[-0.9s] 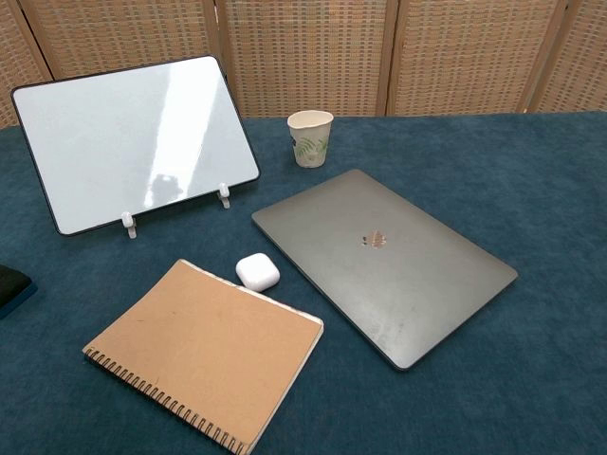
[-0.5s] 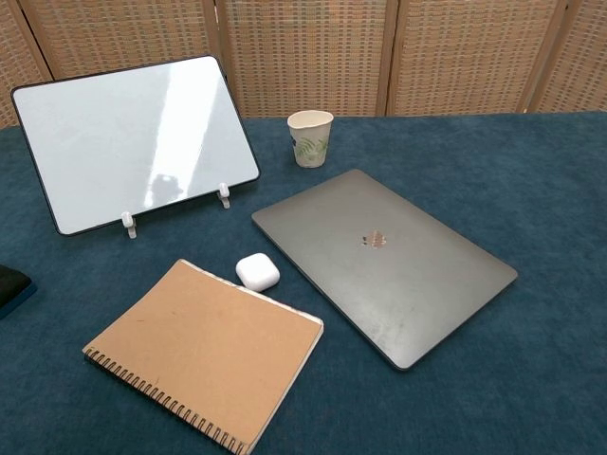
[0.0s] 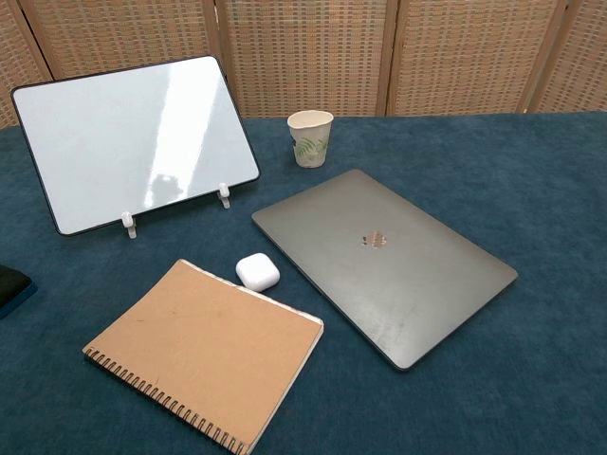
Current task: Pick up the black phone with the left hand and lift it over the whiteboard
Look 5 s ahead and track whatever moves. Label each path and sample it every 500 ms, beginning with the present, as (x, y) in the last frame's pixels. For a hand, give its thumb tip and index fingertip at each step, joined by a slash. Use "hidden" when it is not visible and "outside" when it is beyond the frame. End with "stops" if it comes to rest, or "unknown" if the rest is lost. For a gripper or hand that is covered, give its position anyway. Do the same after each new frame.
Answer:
black phone with blue edge: (3, 290) (3, 290) (3, 290) (1, 297) (12, 224) (66, 139) (115, 109) (117, 123) (109, 131) stops
five-fingered robot hand: outside (0, 284)/(23, 240) (0, 308)/(22, 255) (0, 319)/(15, 278) (6, 252)/(27, 206) (61, 167)/(86, 124) (114, 134)/(136, 97) (114, 146)/(136, 111) (110, 156)/(128, 118) (105, 156)/(125, 118) (101, 152)/(141, 79)

